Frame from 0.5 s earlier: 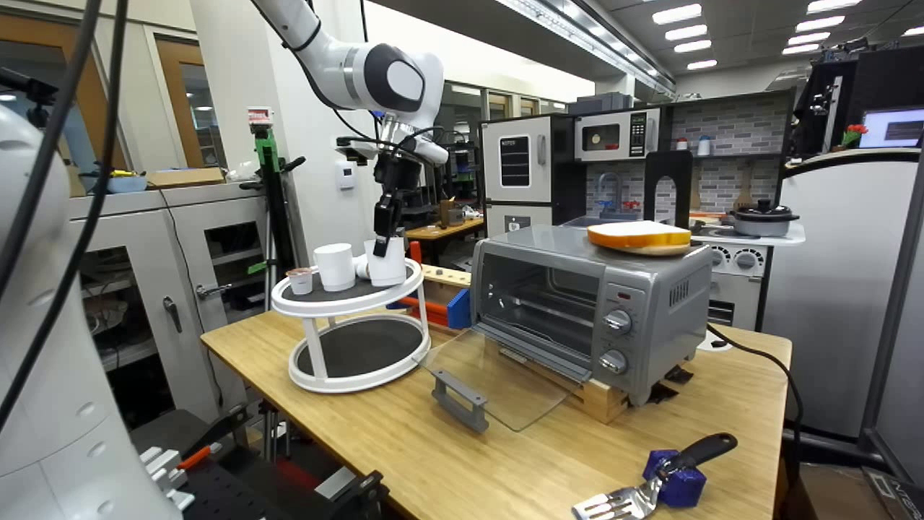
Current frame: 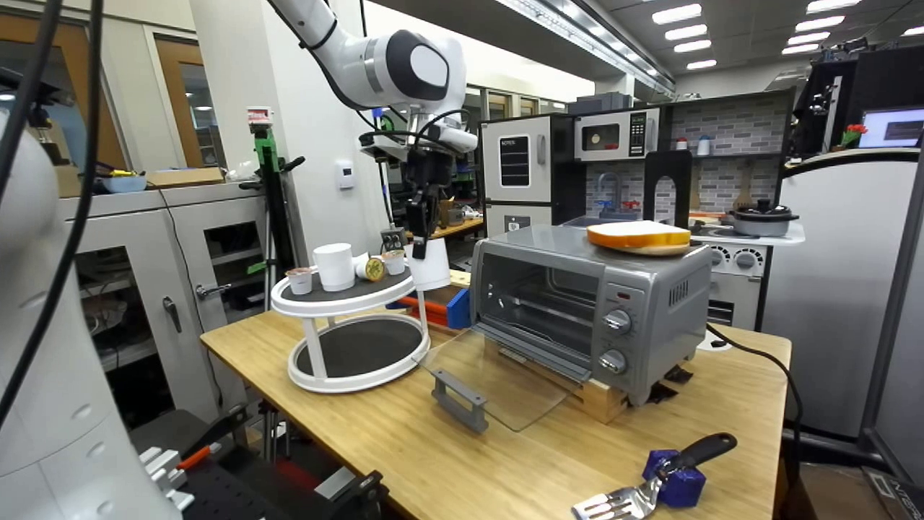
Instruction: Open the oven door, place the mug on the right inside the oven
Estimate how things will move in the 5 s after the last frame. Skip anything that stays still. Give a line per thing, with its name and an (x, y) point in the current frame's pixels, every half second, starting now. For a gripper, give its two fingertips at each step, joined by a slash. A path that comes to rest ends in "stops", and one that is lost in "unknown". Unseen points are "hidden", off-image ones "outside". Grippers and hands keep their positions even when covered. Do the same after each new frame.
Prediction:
white mug: (427, 264) (466, 261) (500, 258) (499, 263) (497, 270) (495, 274) (502, 288) (511, 291) (520, 289) (529, 288) (533, 296)
gripper: (419, 257)/(419, 257) (457, 264)/(457, 264) (488, 251)/(488, 251) (485, 255)/(485, 256) (491, 266)/(491, 266) (487, 267)/(487, 267) (496, 277)/(496, 278) (494, 294)/(493, 294) (491, 289)/(491, 289) (523, 279)/(523, 279) (527, 288)/(527, 288)

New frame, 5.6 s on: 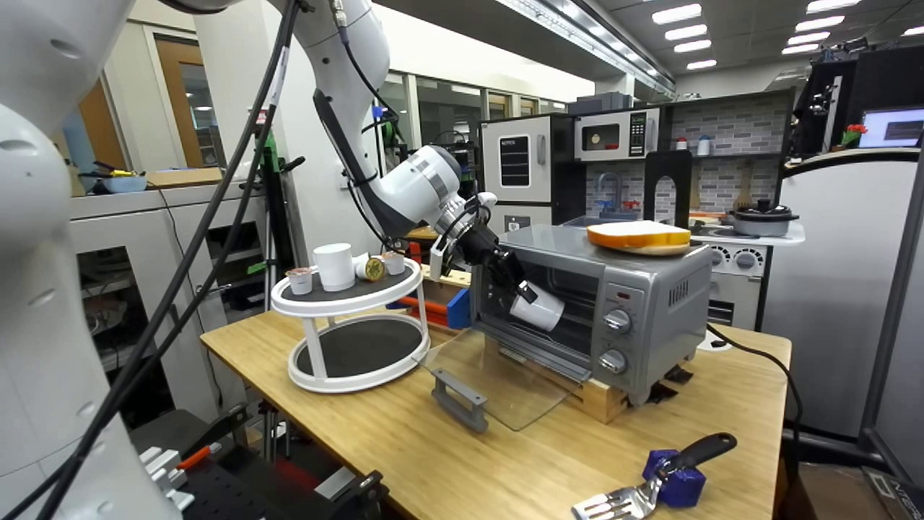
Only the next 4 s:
gripper: (531, 300)/(530, 300) (525, 302)/(523, 304) (523, 301)/(518, 305) (524, 288)/(516, 296) (499, 270)/(492, 277) (484, 254)/(479, 258) (439, 255)/(439, 256) (397, 237)/(403, 237) (386, 235)/(395, 235)

